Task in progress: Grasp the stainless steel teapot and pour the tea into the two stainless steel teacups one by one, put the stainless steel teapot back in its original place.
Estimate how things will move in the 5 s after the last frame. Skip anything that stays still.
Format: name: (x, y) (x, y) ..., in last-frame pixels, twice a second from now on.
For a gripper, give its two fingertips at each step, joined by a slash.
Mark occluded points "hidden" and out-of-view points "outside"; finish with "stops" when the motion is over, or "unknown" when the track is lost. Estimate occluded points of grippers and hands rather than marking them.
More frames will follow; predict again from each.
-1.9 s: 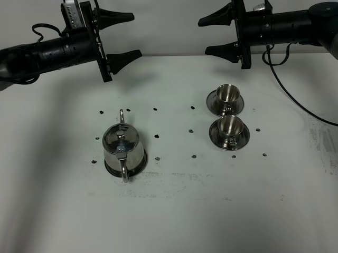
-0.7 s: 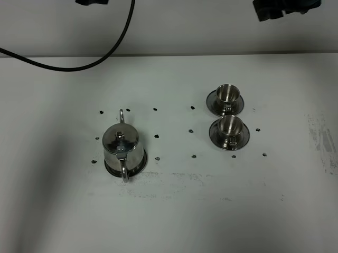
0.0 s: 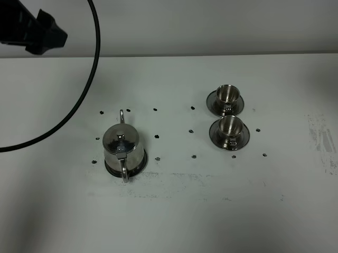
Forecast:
left gripper: (57, 46)/(24, 42) (66, 58)/(32, 52) (74, 70)/(40, 63) (89, 88)/(54, 79) (112, 113)/(76, 102) (128, 138)/(94, 124) (128, 137)/(95, 123) (139, 154)/(107, 141) (152, 172)/(119, 161) (163, 191)/(130, 180) (152, 185)/(121, 177)

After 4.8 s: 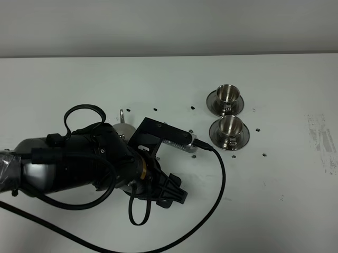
left gripper: (158, 187)/(127, 178) (139, 183)/(108, 175) (130, 184)/(100, 173) (129, 182)/(100, 171) (129, 180)/(99, 169) (120, 174)/(88, 163) (112, 165)/(80, 154) (115, 164)/(84, 153) (117, 164)/(88, 154) (118, 163)/(90, 154) (121, 165)/(94, 156)

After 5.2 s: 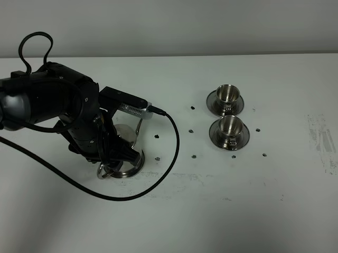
stainless steel teapot: (122, 148) (122, 148) (122, 148) (122, 148) (124, 146) (120, 141) (128, 115) (165, 74) (187, 76) (185, 77) (178, 74)
left gripper: (121, 166)/(96, 157) (120, 165)/(99, 157) (118, 166)/(102, 159) (117, 166)/(105, 160) (115, 164)/(109, 161) (109, 160)/(104, 157) (116, 134)/(112, 131) (153, 91)/(149, 88) (169, 89)/(166, 85) (164, 84)/(163, 79) (158, 75)/(158, 71)

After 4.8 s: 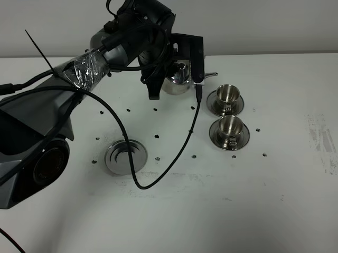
stainless steel teapot: (177, 74) (180, 72) (181, 71) (183, 71) (185, 69) (186, 68) (187, 66) (188, 65) (188, 64) stops
left gripper: (157, 77)/(157, 73) (159, 72)/(159, 68) (161, 68)/(162, 64) (163, 64)/(164, 60) (165, 61)/(166, 57) (166, 58)/(167, 54) (168, 56)/(169, 52) (170, 53)/(172, 49) (172, 51)/(174, 47) stops

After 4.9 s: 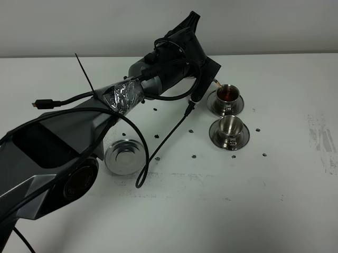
stainless steel teapot: (188, 62) (190, 63) (192, 64) (189, 65) (183, 61) (173, 60) (173, 74) (173, 88) (174, 85) (174, 90) (173, 109)
left gripper: (173, 50)/(175, 46) (173, 51)/(175, 47) (174, 52)/(176, 48) (169, 59)/(169, 55) (163, 68)/(161, 64) (157, 75)/(154, 72) (160, 89)/(157, 87) (163, 103)/(159, 101) (162, 101)/(158, 98) (154, 103)/(152, 98) (148, 113)/(148, 108)

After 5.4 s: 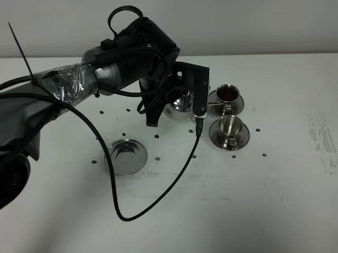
stainless steel teapot: (178, 99) (182, 99) (183, 95) (185, 91) (189, 88) (193, 85) (193, 84) (194, 84) (194, 84) (194, 84) (196, 95)
left gripper: (154, 98)/(155, 93) (160, 90)/(162, 85) (164, 81)/(166, 76) (169, 74)/(171, 70) (174, 69)/(177, 65) (180, 65)/(184, 62) (181, 63)/(184, 60) (183, 63)/(186, 60) (183, 63)/(186, 60) (183, 64)/(186, 61) (182, 77)/(185, 74)

